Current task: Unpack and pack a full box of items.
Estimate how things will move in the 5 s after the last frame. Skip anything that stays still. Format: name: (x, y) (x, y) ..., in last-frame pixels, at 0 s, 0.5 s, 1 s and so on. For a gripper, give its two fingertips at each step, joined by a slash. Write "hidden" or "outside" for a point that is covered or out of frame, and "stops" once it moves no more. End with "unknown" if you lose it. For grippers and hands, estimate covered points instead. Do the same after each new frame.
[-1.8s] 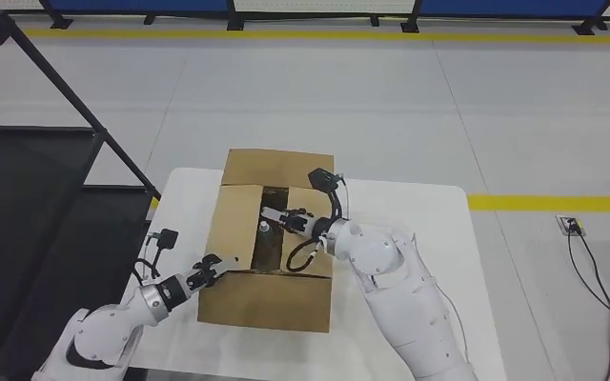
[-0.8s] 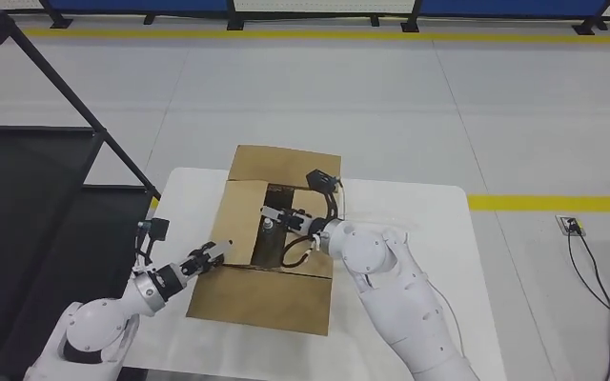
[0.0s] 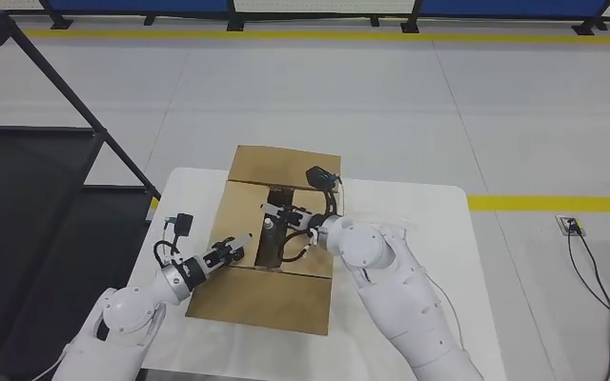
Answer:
clear packing tape strip: (362, 224) (360, 227) (360, 227) (360, 227) (360, 227) (360, 227) (362, 227) (366, 231) (367, 233) stops
robot's left gripper: (237, 248)/(250, 235) (227, 238)/(231, 227) (168, 244)/(157, 238) (150, 267)/(145, 262) (157, 267)/(153, 263) (161, 267)/(157, 264) (165, 268)/(163, 265) (166, 269)/(165, 266) (168, 270)/(168, 268) stops
robot's right gripper: (260, 205)/(297, 217) (292, 191)/(321, 200) (342, 188)/(372, 203) (372, 189)/(390, 214) (415, 214)/(422, 248) (406, 221)/(407, 230) (410, 228)/(410, 228) (416, 230)/(416, 230) (421, 233)/(421, 234) (418, 237)/(418, 237) (416, 240)/(416, 240)

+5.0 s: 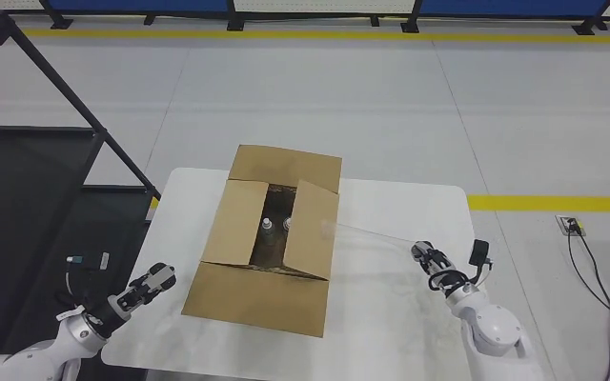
brown cardboard box: (272, 241) (272, 241) (272, 241) (272, 241) (272, 241) (273, 236) (276, 224) (279, 222) (289, 216) stops
clear packing tape strip: (369, 236) (367, 234) (368, 238) (356, 244) (355, 247) (355, 247) (355, 247) (356, 247) (361, 248) (365, 245) (368, 242)
robot's left gripper: (169, 270)/(170, 269) (169, 270)/(170, 268) (169, 272)/(170, 271) (158, 288)/(162, 287) (179, 330)/(184, 343) (189, 303)/(186, 318) (189, 260)/(190, 268) (191, 237)/(193, 234) (205, 231)/(211, 226) (211, 236)/(219, 233) (214, 243)/(222, 244)
robot's right gripper: (416, 240)/(416, 240) (414, 234)/(413, 245) (423, 235)/(421, 250) (443, 212)/(437, 236) (441, 212)/(434, 236) (429, 198)/(418, 221) (422, 178)/(408, 204) (405, 164)/(390, 196) (394, 149)/(382, 184) (377, 144)/(370, 180) (356, 145)/(355, 178)

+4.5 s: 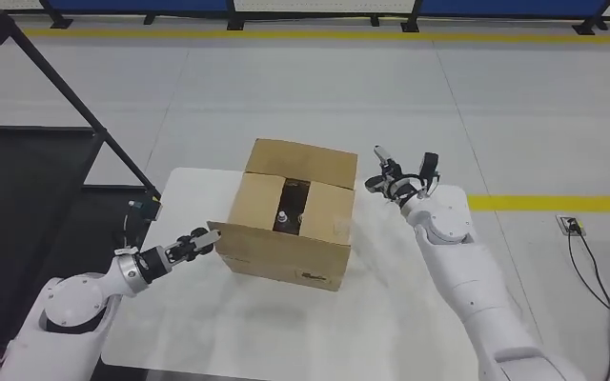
brown cardboard box: (291, 216) (293, 216) (293, 216) (292, 218) (291, 220) (291, 222) (290, 227) (290, 234) (290, 240) stops
robot's left gripper: (211, 236)/(219, 233) (214, 243)/(222, 244) (216, 245)/(225, 247) (215, 250)/(222, 254) (213, 253)/(221, 254) (215, 254)/(223, 255) (217, 250)/(229, 247) (220, 247)/(233, 239) (221, 246)/(233, 238) (217, 239)/(227, 229) (209, 220)/(211, 206)
robot's right gripper: (377, 144)/(370, 180) (356, 145)/(355, 178) (364, 141)/(355, 174) (349, 155)/(349, 187) (348, 152)/(354, 184) (353, 142)/(351, 174) (364, 142)/(354, 170) (357, 155)/(348, 181) (338, 168)/(335, 205) (325, 187)/(331, 222) (325, 191)/(331, 224)

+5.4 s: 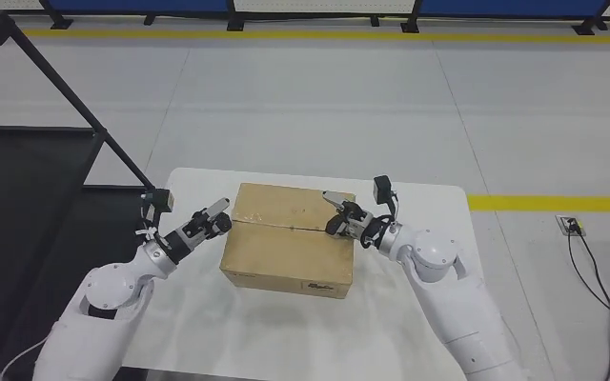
clear packing tape strip: (365, 250) (365, 250) (365, 250) (365, 250) (365, 250) (367, 247) (369, 245) (374, 239) (381, 232) (387, 225) (393, 226)
robot's left gripper: (226, 218)/(226, 200) (234, 220)/(238, 201) (234, 219)/(238, 201) (235, 220)/(240, 203) (233, 221)/(237, 203) (235, 223)/(240, 206) (235, 224)/(241, 207) (234, 224)/(240, 206) stops
robot's right gripper: (325, 191)/(329, 224) (335, 188)/(333, 218) (381, 215)/(369, 245) (381, 218)/(366, 255) (372, 221)/(358, 259) (391, 230)/(373, 265) (386, 231)/(369, 268) (381, 216)/(365, 254) (412, 195)/(387, 226) (416, 188)/(386, 214) (416, 201)/(390, 227)

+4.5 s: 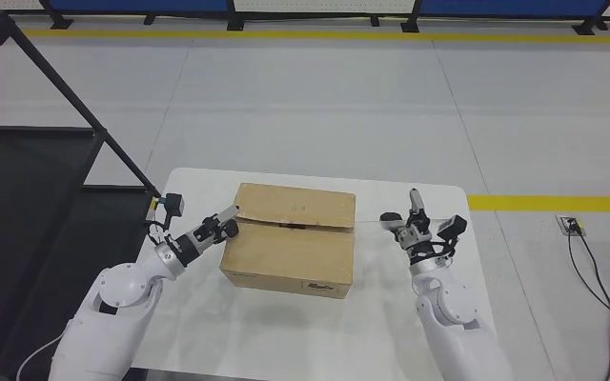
clear packing tape strip: (387, 225) (393, 226) (398, 223) (397, 216) (392, 212) (386, 207) (384, 206) (385, 208) (386, 210) (377, 207) (357, 204)
robot's left gripper: (233, 224)/(236, 206) (233, 222)/(235, 206) (228, 222)/(230, 206) (225, 223)/(224, 209) (231, 221)/(231, 205) (236, 216)/(236, 198) (232, 216)/(231, 197) (236, 210)/(232, 190) (238, 214)/(238, 192) stops
robot's right gripper: (416, 188)/(386, 214) (416, 201)/(390, 227) (418, 196)/(391, 218) (412, 190)/(388, 211) (401, 183)/(380, 206) (379, 180)/(366, 201) (380, 178)/(372, 199) (393, 185)/(380, 206) (383, 182)/(373, 201) (366, 181)/(361, 198) (330, 179)/(338, 195)

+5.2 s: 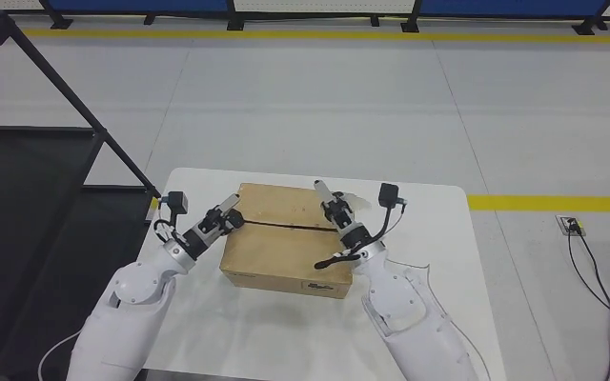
clear packing tape strip: (348, 204) (331, 207) (322, 212) (314, 218) (307, 223) (307, 226) stops
robot's left gripper: (238, 215)/(236, 195) (231, 216)/(226, 196) (217, 221)/(206, 201) (209, 224)/(195, 205) (196, 223)/(176, 208) (200, 266)/(186, 254) (202, 255)/(184, 235) (233, 248)/(220, 205) (244, 239)/(242, 194) (259, 234)/(262, 192) (269, 222)/(270, 210)
robot's right gripper: (316, 182)/(330, 196) (293, 184)/(318, 194) (277, 183)/(308, 193) (262, 183)/(297, 190) (276, 174)/(305, 181) (362, 179)/(357, 195) (353, 184)/(350, 203) (353, 179)/(349, 200) (362, 177)/(356, 199) (370, 178)/(361, 201) (372, 176)/(362, 199)

